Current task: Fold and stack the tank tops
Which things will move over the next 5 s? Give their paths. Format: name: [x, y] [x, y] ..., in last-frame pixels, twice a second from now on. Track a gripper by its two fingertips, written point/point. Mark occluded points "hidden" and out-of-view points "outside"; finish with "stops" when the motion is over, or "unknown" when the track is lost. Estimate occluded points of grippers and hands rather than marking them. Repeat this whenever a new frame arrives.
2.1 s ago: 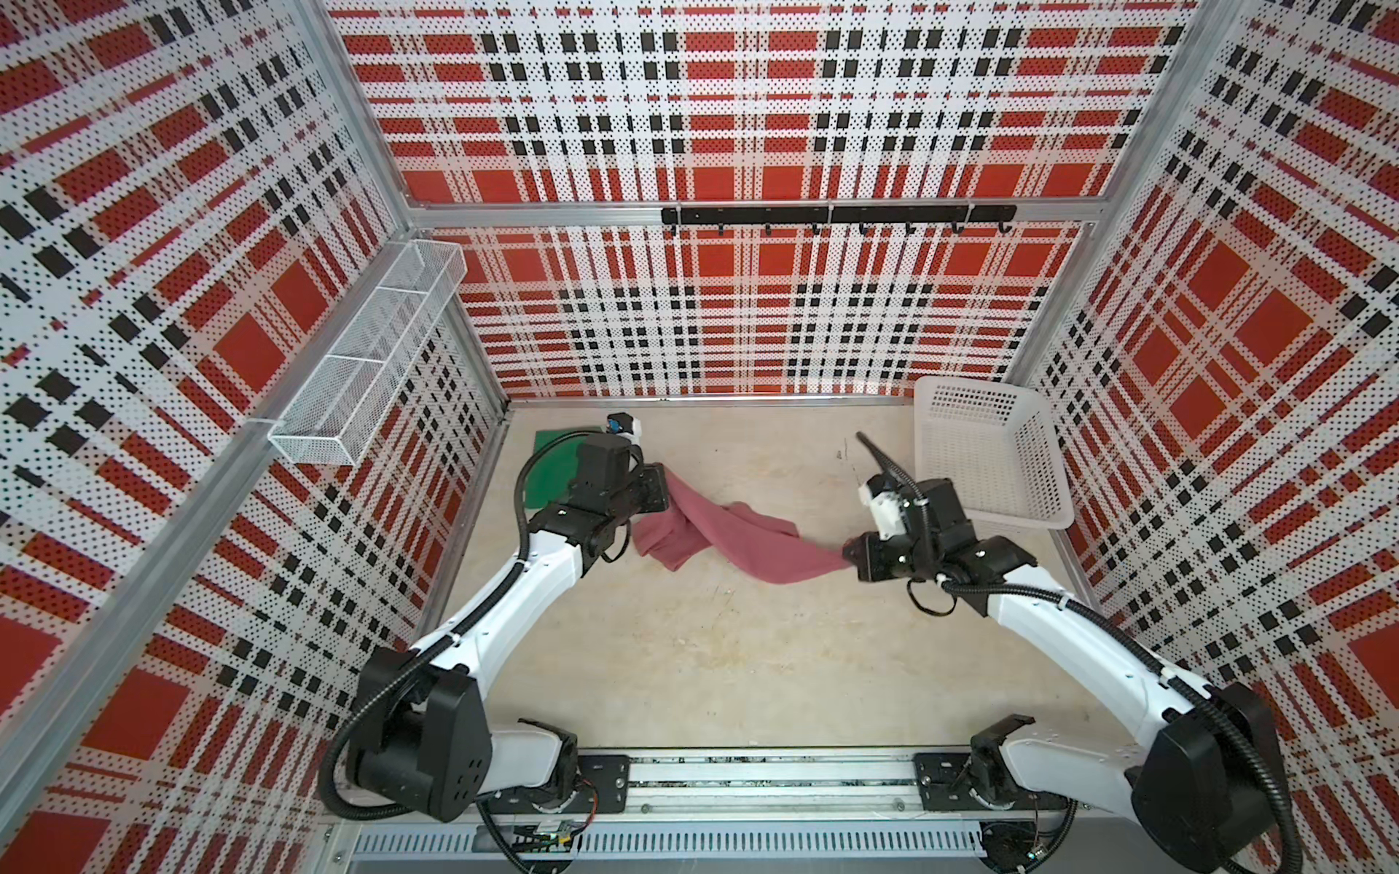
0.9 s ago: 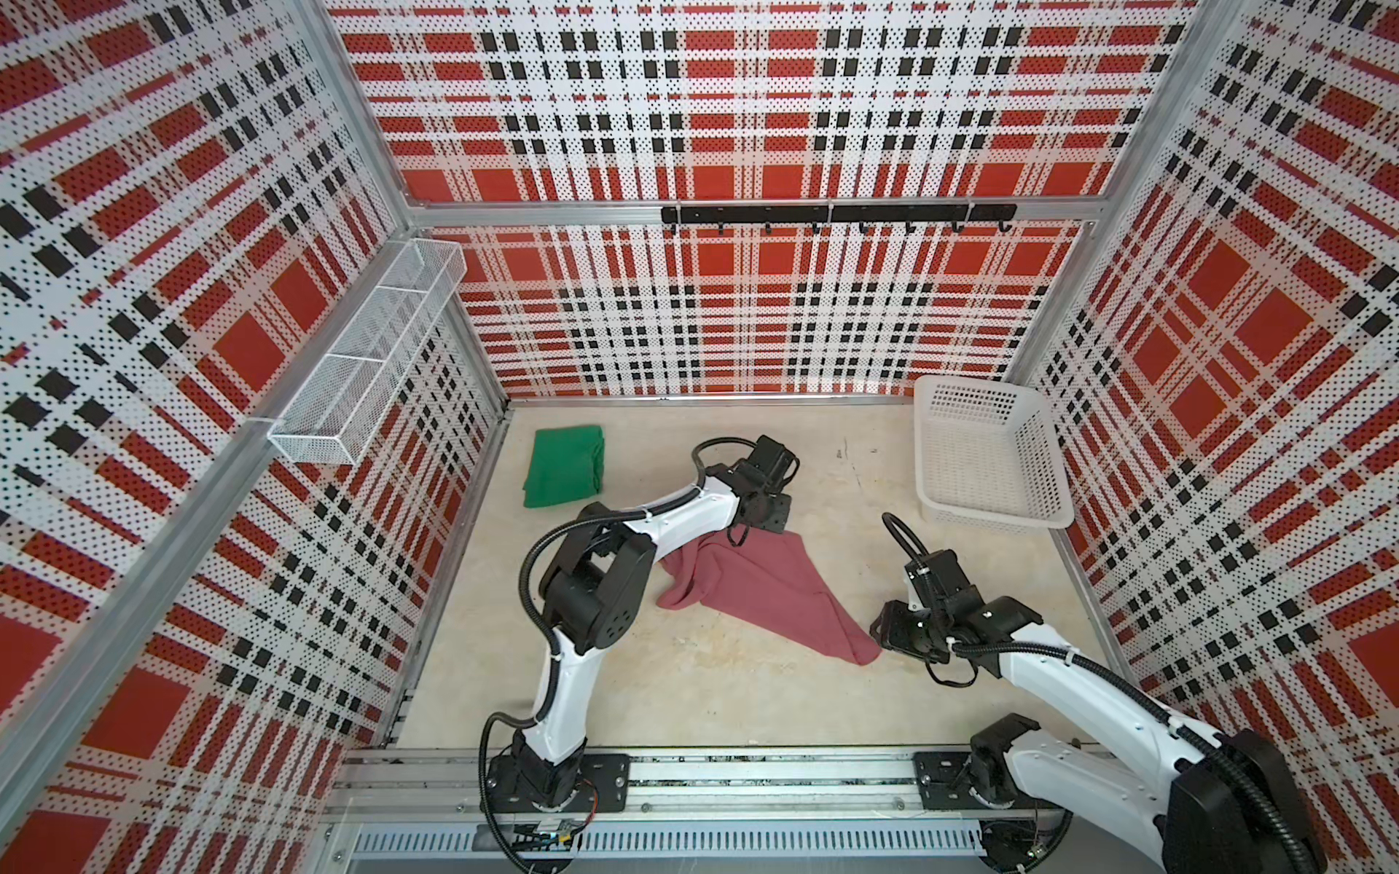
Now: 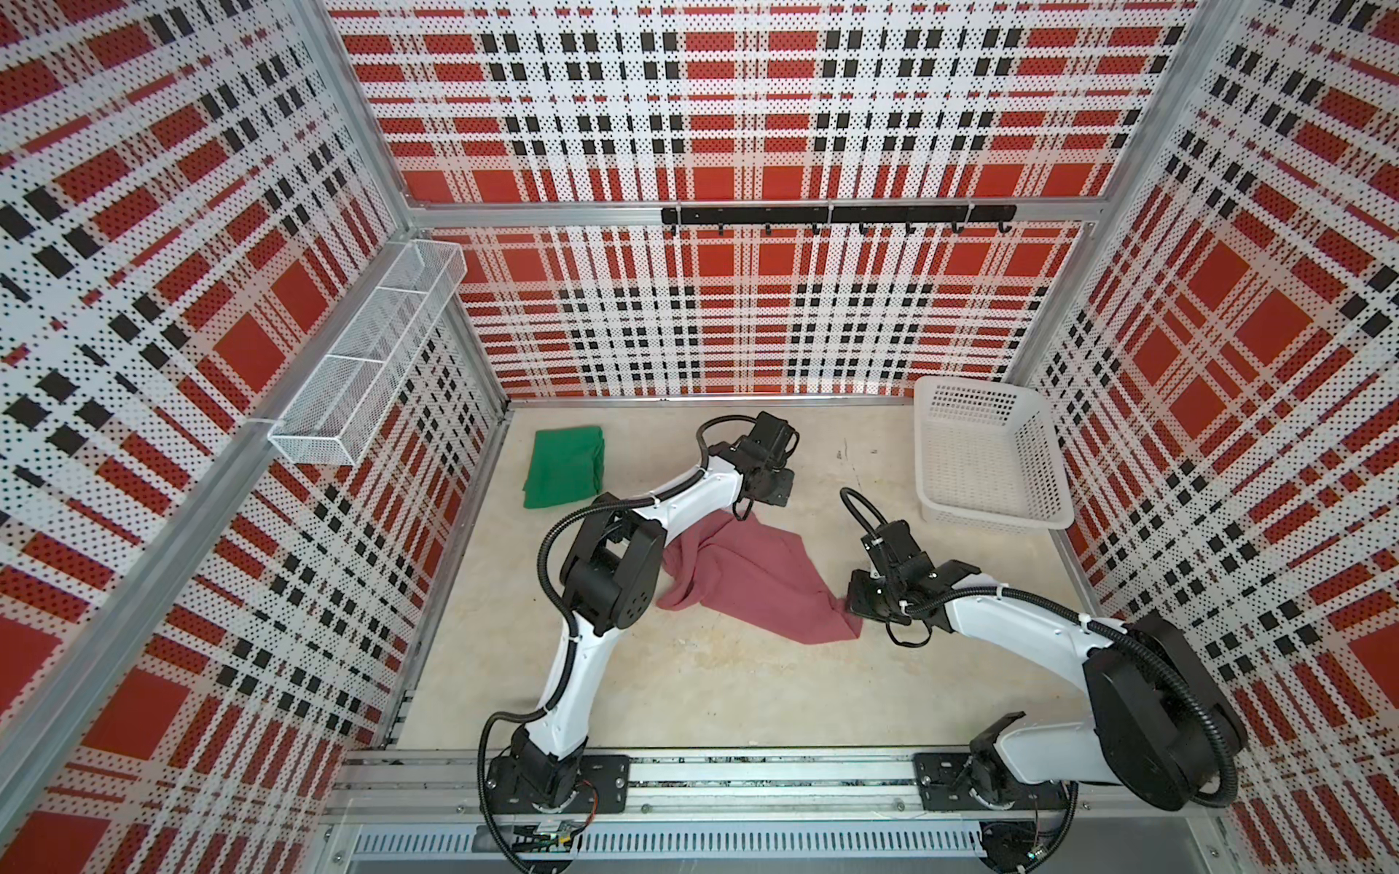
pink tank top: [756, 577] [756, 579] [759, 521] [780, 513] [778, 556] [781, 568] [776, 558] [770, 548] [772, 548] [774, 548] [766, 506]
robot's left gripper: [771, 486]/[777, 487] [751, 513]/[763, 518] [777, 450]/[778, 450] [746, 463]/[747, 464] [703, 573]/[730, 577] [717, 535]/[728, 531] [723, 466]/[741, 460] [664, 540]/[692, 534] [651, 585]/[676, 579] [671, 577]/[674, 577] [686, 473]/[687, 473]
robot's right gripper: [853, 600]/[855, 600] [859, 595]/[861, 596] [866, 557]/[868, 557] [868, 498]/[870, 498] [879, 535]/[880, 535] [876, 557]/[878, 557] [875, 599]/[876, 599] [874, 599]/[876, 600] [879, 600]/[881, 601] [882, 602]/[884, 602] [873, 520]/[874, 520]

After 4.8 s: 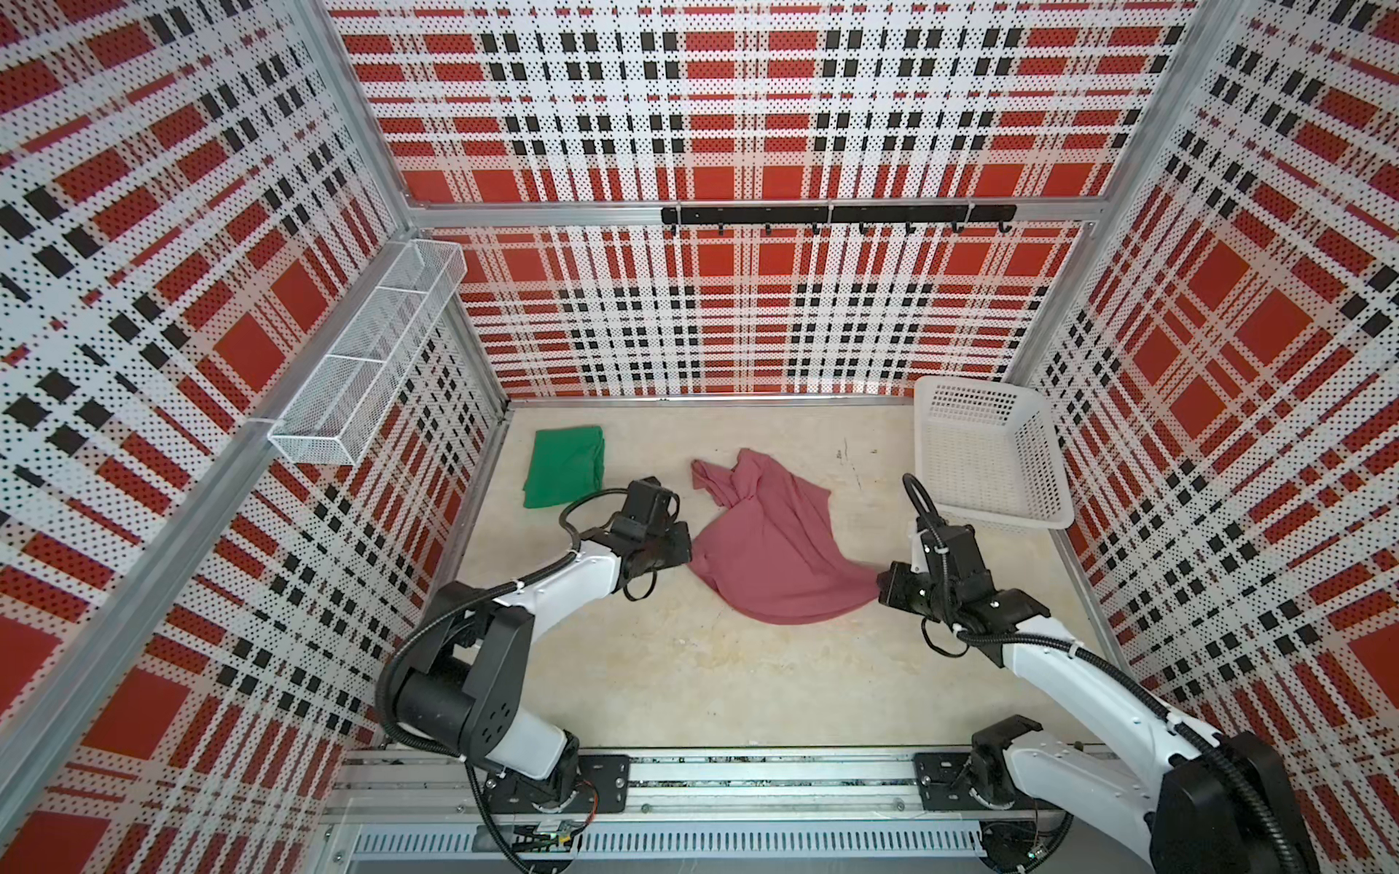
pink tank top: [776, 546] [752, 446] [744, 432] [748, 442] [761, 323] [761, 439] [761, 521] [761, 540] [761, 540] [758, 549] [760, 565]
robot's left gripper: [682, 545]/[683, 545] [655, 346]/[656, 346] [576, 289]/[576, 289] [628, 317]/[629, 317] [632, 231]/[632, 231] [638, 480]/[638, 480] [629, 587]/[639, 579] [627, 554]/[648, 541] [719, 459]/[736, 454] [702, 490]/[715, 484] [679, 561]/[695, 551]
robot's right gripper: [879, 579]/[881, 579] [879, 409]/[881, 409] [929, 355]/[932, 355] [881, 342]/[883, 342] [893, 272]/[895, 271] [865, 470]/[866, 470] [871, 584]/[877, 584] [877, 593]/[888, 596] [831, 604]/[839, 606] [839, 585]/[849, 587] [858, 536]/[871, 537]

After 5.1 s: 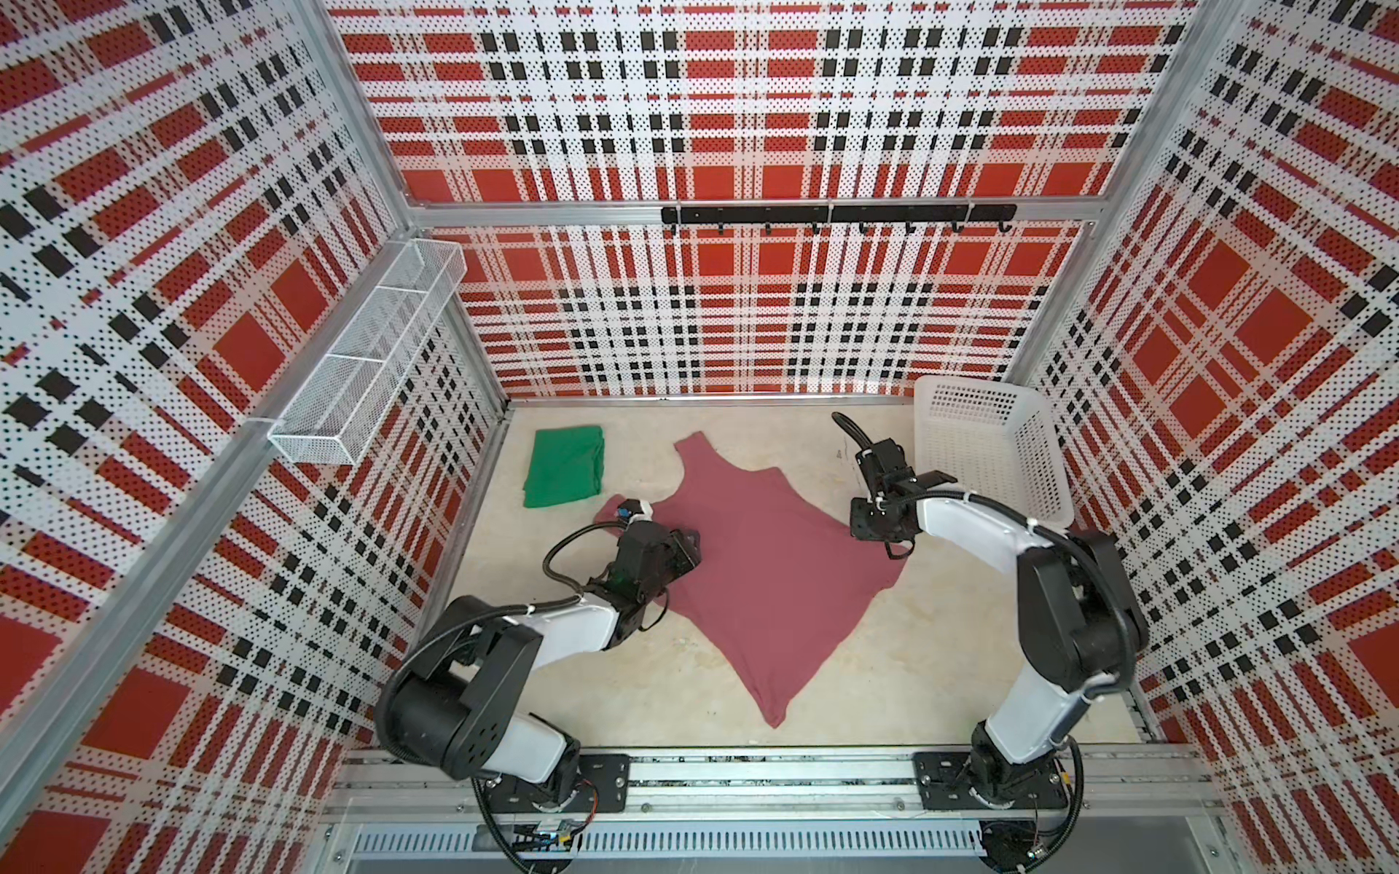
pink tank top: [763, 570] [758, 569] [753, 561] [752, 557] [755, 552] [760, 544] stops
robot's left gripper: [677, 546]/[696, 534] [689, 494]/[710, 485] [668, 531]/[684, 521] [663, 514]/[681, 501] [679, 518]/[693, 506] [674, 515]/[691, 501] [681, 500]/[702, 493] [695, 630]/[713, 622] [699, 634]/[717, 624] [708, 625]/[719, 618] [703, 627]/[703, 626]
robot's right gripper: [858, 528]/[875, 529] [844, 600]/[857, 602] [854, 547]/[864, 549] [846, 525]/[860, 525] [839, 591]/[851, 592] [854, 552]/[870, 554] [890, 612]/[903, 615] [895, 615]/[910, 619] [890, 608]/[908, 612] [881, 614]/[898, 619] [893, 626]/[894, 626]

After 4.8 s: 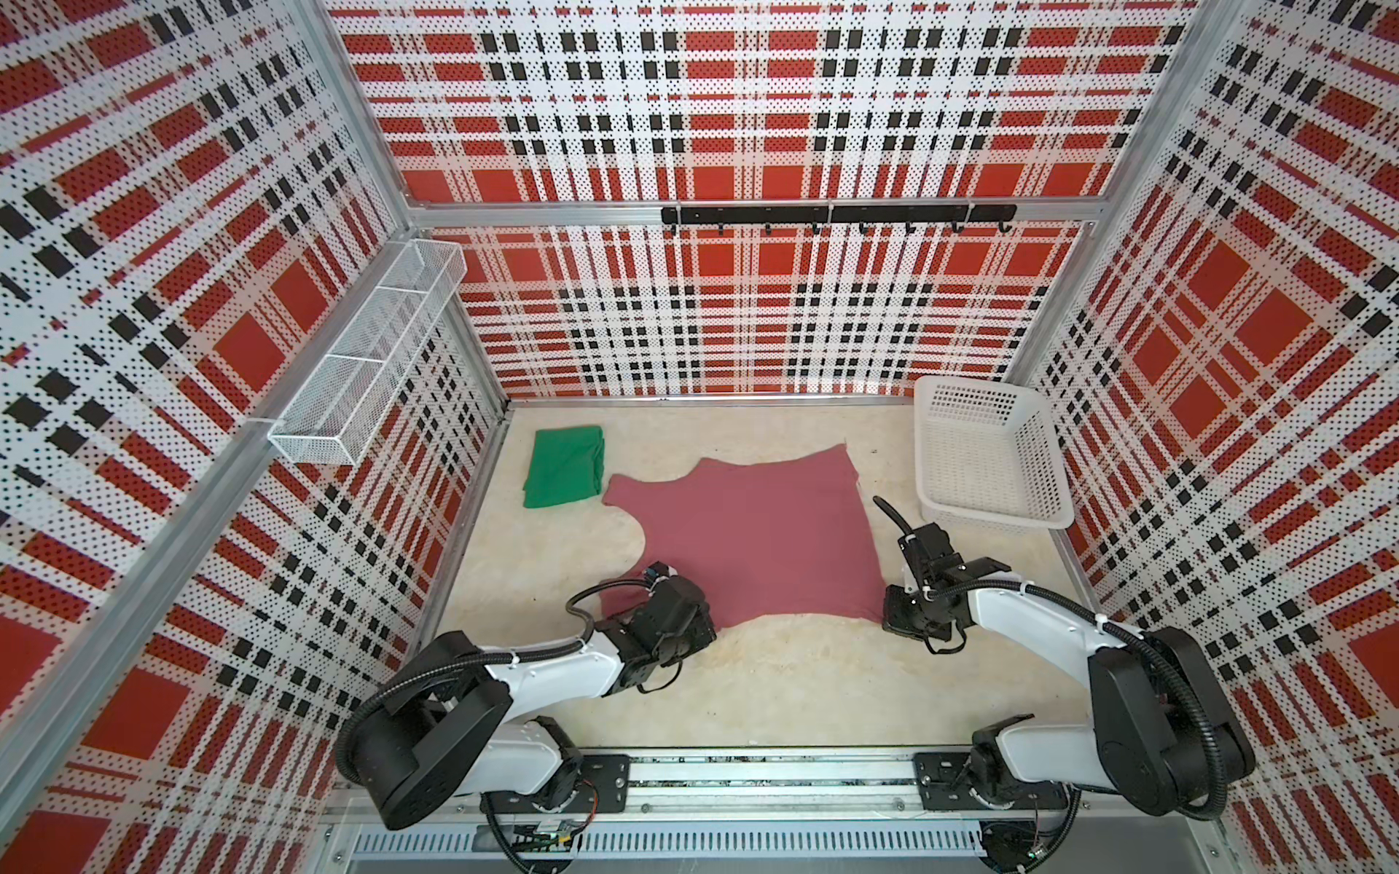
robot's left gripper: [707, 624]/[708, 624] [687, 640]/[704, 631] [698, 644]/[714, 633] [705, 640]/[706, 640] [697, 617]/[698, 616] [696, 586]/[697, 586] [694, 563]/[695, 563] [686, 546]/[701, 544] [718, 542]/[736, 539] [700, 565]/[718, 560] [697, 563]/[715, 558]
robot's right gripper: [892, 626]/[893, 626] [894, 634]/[895, 634] [892, 639]/[893, 639] [893, 640]/[894, 641] [889, 610]/[890, 611] [881, 569]/[883, 569] [872, 534]/[874, 535] [860, 498]/[875, 498] [838, 560]/[842, 560] [872, 560]/[877, 560] [863, 546]/[889, 546]

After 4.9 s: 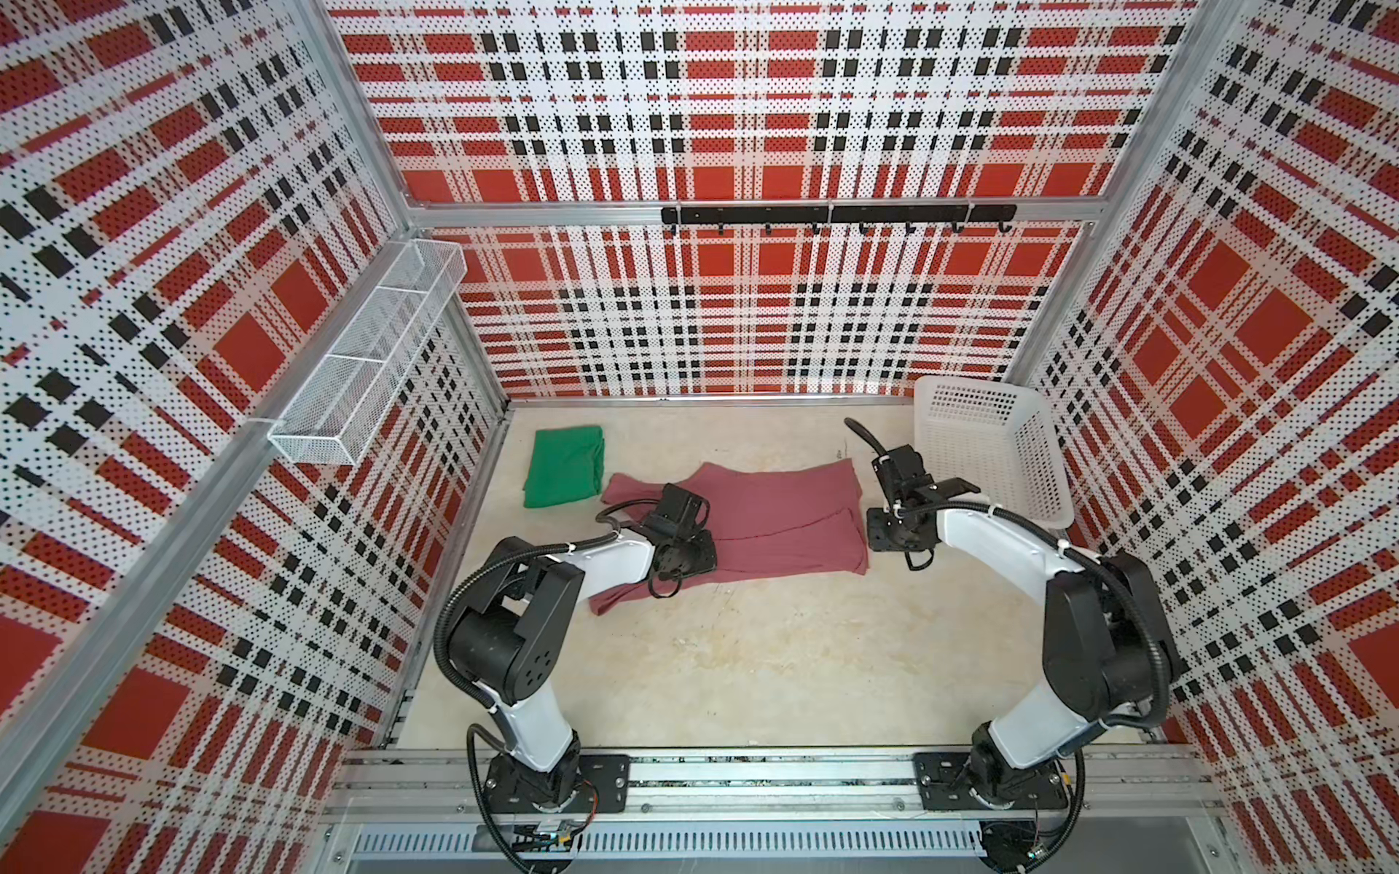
robot's left gripper: [697, 563]/[715, 558] [697, 563]/[714, 559] [696, 564]/[713, 559] [686, 564]/[702, 558] [686, 564]/[702, 558] [677, 567]/[693, 561] [669, 570]/[686, 564] [668, 569]/[685, 563] [657, 571]/[674, 565] [643, 576]/[661, 570] [641, 543]/[659, 538]
robot's right gripper: [874, 539]/[895, 539] [862, 575]/[876, 576] [848, 567]/[868, 571] [878, 534]/[883, 534] [849, 552]/[875, 552] [866, 555]/[867, 555] [864, 518]/[876, 512] [855, 582]/[877, 579] [841, 545]/[847, 544] [849, 562]/[855, 562] [848, 539]/[870, 540]

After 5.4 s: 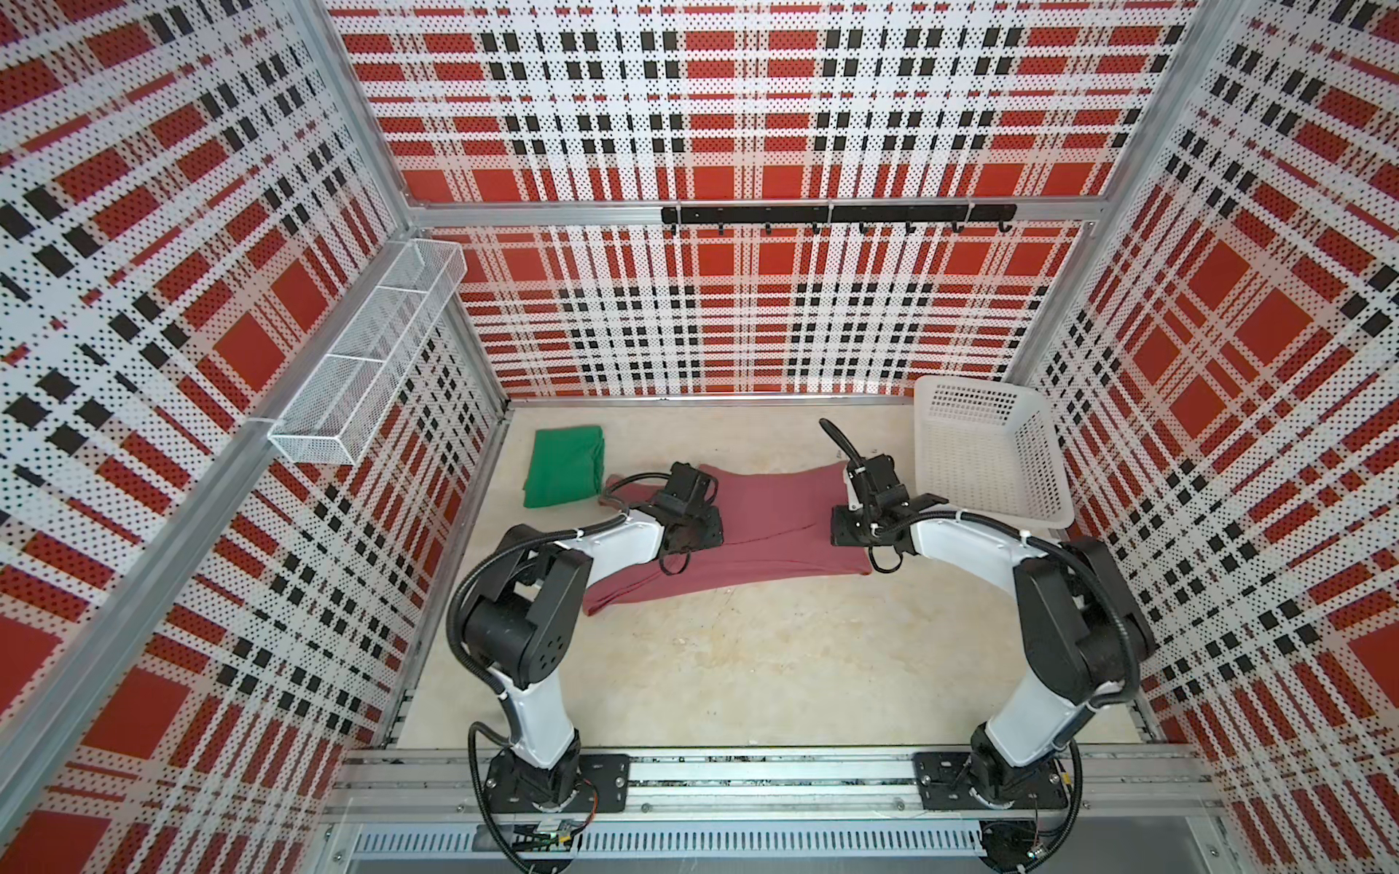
pink tank top: [734, 531] [733, 543] [726, 592] [726, 592] [726, 592] [724, 590] [715, 583] [715, 583] [716, 579] stops
robot's left gripper: [702, 534]/[718, 530] [697, 558]/[714, 554] [683, 562]/[701, 557] [688, 520]/[710, 518] [689, 520]/[706, 519] [697, 518]/[698, 517] [680, 517]/[681, 517] [684, 517]/[685, 517] [680, 514]/[680, 513] [680, 502]/[680, 501] [679, 501]/[680, 501]
robot's right gripper: [839, 528]/[840, 528] [853, 567]/[854, 567] [865, 559]/[879, 560] [843, 518]/[861, 516] [843, 516]/[862, 513] [837, 512]/[848, 511] [850, 514]/[851, 514] [821, 485]/[838, 484] [832, 498]/[833, 498] [838, 472]/[839, 472] [846, 497]/[847, 496]

